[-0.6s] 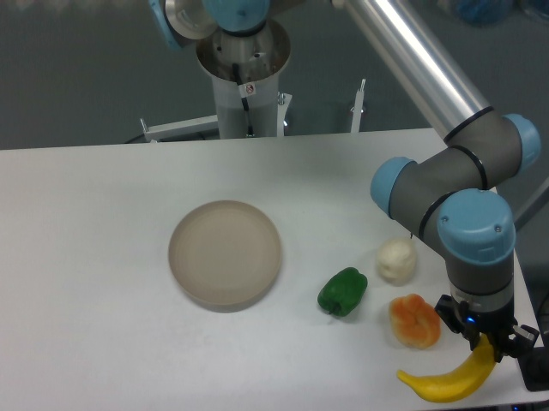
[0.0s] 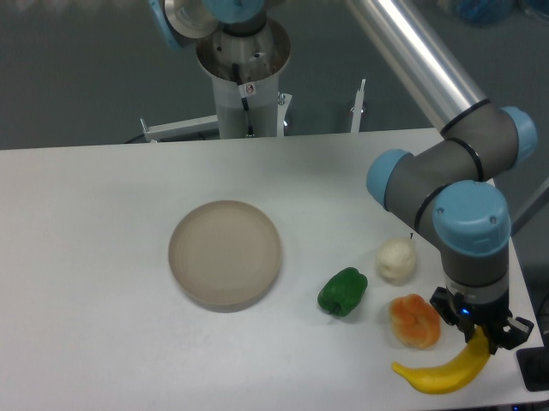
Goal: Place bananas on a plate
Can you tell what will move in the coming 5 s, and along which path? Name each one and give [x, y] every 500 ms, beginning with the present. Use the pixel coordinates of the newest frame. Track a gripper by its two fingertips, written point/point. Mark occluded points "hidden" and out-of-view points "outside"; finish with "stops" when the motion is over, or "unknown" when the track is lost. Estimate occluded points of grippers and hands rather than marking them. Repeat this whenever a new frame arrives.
yellow banana: [451, 367] [397, 336] [342, 305] [288, 279] [233, 260] [224, 255] [226, 258] stops
gripper: [496, 353]/[476, 344] [464, 321]/[445, 312] [394, 284]/[377, 276] [307, 256]/[292, 250] [264, 240]/[250, 234] [251, 236]/[238, 230] [251, 244]/[238, 238] [252, 244]/[239, 237] [254, 245]/[238, 238] [264, 251]/[232, 236] [314, 258]/[270, 244]

